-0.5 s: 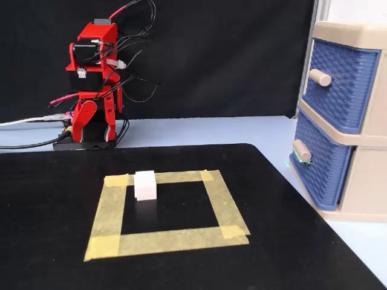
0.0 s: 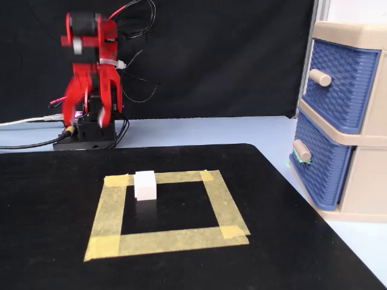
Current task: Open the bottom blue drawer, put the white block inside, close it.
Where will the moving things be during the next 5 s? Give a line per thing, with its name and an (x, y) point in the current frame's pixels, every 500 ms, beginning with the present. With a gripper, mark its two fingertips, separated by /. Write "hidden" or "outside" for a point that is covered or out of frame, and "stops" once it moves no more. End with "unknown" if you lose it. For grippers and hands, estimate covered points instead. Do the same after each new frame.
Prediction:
white block: (145, 185) (145, 185) (145, 185) (145, 185) (145, 185) (145, 185) (145, 185) (145, 185) (145, 185) (145, 185) (147, 149)
blue drawer with green-marked handle: (357, 157) (357, 157) (357, 157) (353, 157) (333, 157) (291, 155) stops
red robot gripper: (68, 125)/(103, 126) (149, 141)/(174, 130) (229, 158)/(245, 135) (290, 169)/(298, 139) (272, 161)/(277, 139) (232, 157)/(238, 140) (179, 153)/(204, 133) (132, 136)/(166, 134) (128, 162)/(163, 160) (127, 187)/(161, 185) (131, 160)/(164, 155)

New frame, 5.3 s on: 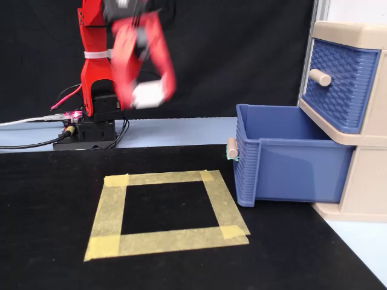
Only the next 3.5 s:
white block: (148, 95) (264, 111) hidden hidden hidden hidden hidden hidden
blue drawer with green-marked handle: (290, 154) (290, 154) (305, 155) (320, 155) (339, 156) (355, 157) (361, 157) (361, 157)
red robot gripper: (129, 108)/(167, 98) (251, 124)/(280, 114) (248, 132)/(278, 124) (245, 140)/(276, 134) (249, 146)/(279, 141) (213, 115)/(244, 112) (120, 123)/(153, 120) (74, 138)/(105, 137)

